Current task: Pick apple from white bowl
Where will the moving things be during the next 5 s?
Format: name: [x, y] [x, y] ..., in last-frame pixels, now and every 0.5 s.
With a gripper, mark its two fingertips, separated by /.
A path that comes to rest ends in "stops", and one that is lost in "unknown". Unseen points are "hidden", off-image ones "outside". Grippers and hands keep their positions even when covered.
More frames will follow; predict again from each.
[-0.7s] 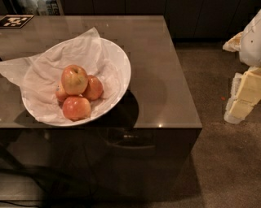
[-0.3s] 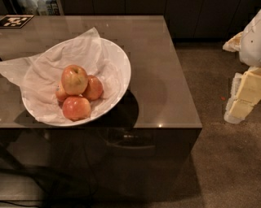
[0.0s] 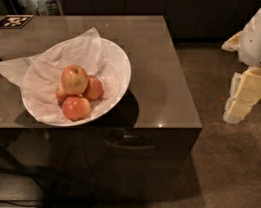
robot gripper with yellow fingers: [230, 120]/[223, 48] [199, 116]/[187, 43] [177, 110]/[164, 38] [159, 104]/[147, 33] [142, 97]/[130, 28] [117, 86]/[107, 26] [106, 84]/[96, 28] [96, 85]/[82, 31] [85, 86]/[68, 35] [84, 88]/[70, 38] [83, 96]/[73, 48]

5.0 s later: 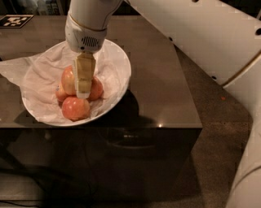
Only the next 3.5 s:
red-yellow apple: [75, 80] [75, 80] [75, 80] [75, 80] [75, 80] [76, 80] [77, 68] [69, 44]
robot gripper with yellow fingers: [83, 96]/[73, 48] [82, 101]/[74, 54] [80, 100]/[75, 59] [78, 97]/[75, 63] [76, 93]/[75, 67] [77, 93]/[76, 67] [77, 82]/[77, 56] [68, 58]/[70, 33]

